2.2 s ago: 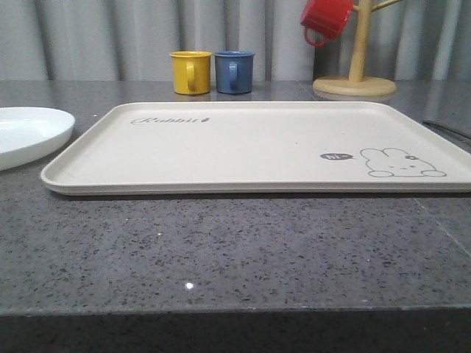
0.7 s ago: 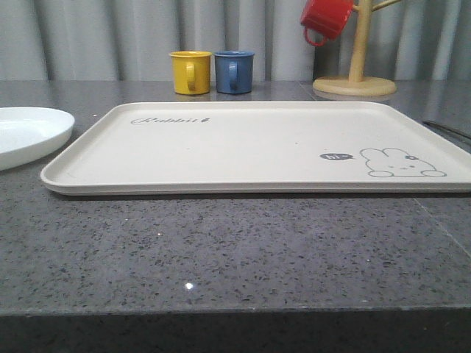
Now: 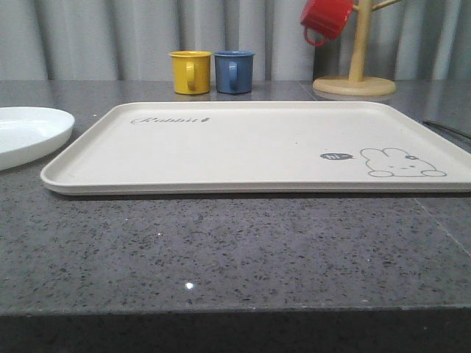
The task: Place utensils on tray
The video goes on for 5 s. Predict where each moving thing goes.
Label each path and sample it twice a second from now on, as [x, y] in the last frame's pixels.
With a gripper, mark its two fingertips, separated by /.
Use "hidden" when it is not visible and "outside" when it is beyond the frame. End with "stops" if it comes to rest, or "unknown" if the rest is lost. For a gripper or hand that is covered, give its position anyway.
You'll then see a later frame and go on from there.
white round plate: [6, 138] [6, 138] [6, 138] [6, 138] [6, 138] [6, 138] [5, 137] [2, 131] [1, 77] [52, 46] [138, 79]
left gripper: outside outside outside outside outside [8, 159]/[3, 135] [10, 170]/[9, 148] [3, 154]/[2, 143] outside [130, 47]/[124, 39] [178, 81]/[171, 72]

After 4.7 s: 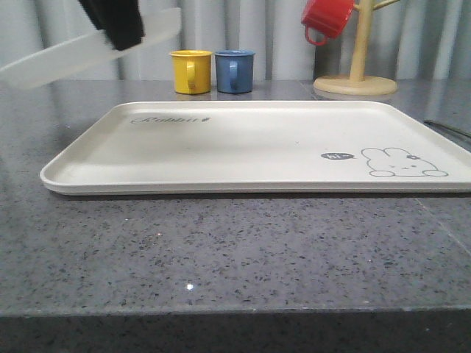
white round plate: [91, 49] [172, 101] [192, 130] [192, 135] stops
left gripper: [130, 47]/[124, 39] [212, 105]/[205, 97] [236, 140]/[222, 134] [240, 113]/[220, 107] [160, 70]/[145, 65] outside outside outside outside outside outside

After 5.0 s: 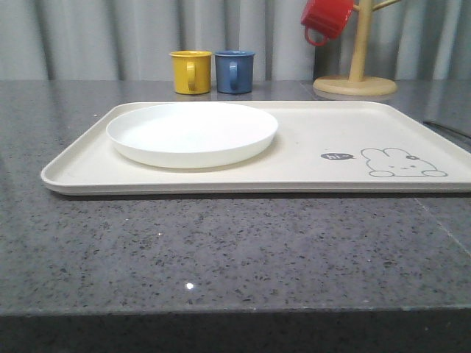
metal fork: [462, 135] [462, 135] [462, 135] [462, 135] [462, 135] hidden [352, 85] [343, 98] [329, 121] [316, 143] [316, 143]
right gripper: outside outside outside [458, 145]/[470, 146] [466, 145]/[470, 146] outside [332, 85]/[342, 87] [323, 98]/[337, 99] [309, 118]/[328, 119] [297, 137]/[322, 138] [447, 74]/[470, 75]

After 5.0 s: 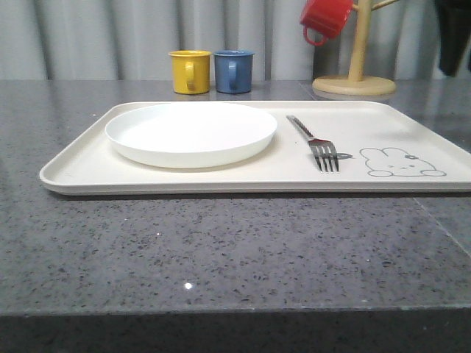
pair of metal chopsticks: hidden hidden hidden hidden hidden [417, 101] [364, 134] [361, 143] stops
right gripper: [448, 74]/[470, 74] outside outside outside outside [410, 103]/[424, 104] [358, 138]/[372, 139] [357, 145]/[372, 146] [394, 118]/[424, 120] [415, 104]/[452, 105] outside

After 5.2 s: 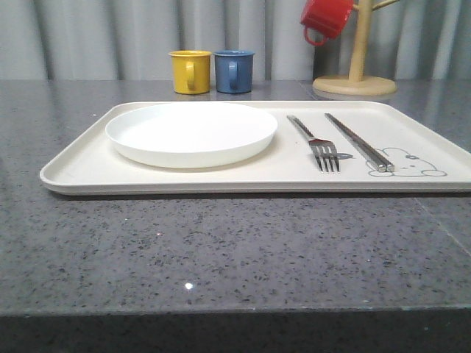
metal spoon: hidden hidden hidden hidden hidden [439, 85] [420, 120] [416, 135] [415, 143] stops
right gripper: outside outside outside outside outside [430, 87]/[440, 88] [410, 118]/[421, 120] [407, 133]/[418, 134] [405, 141]/[417, 142] outside outside

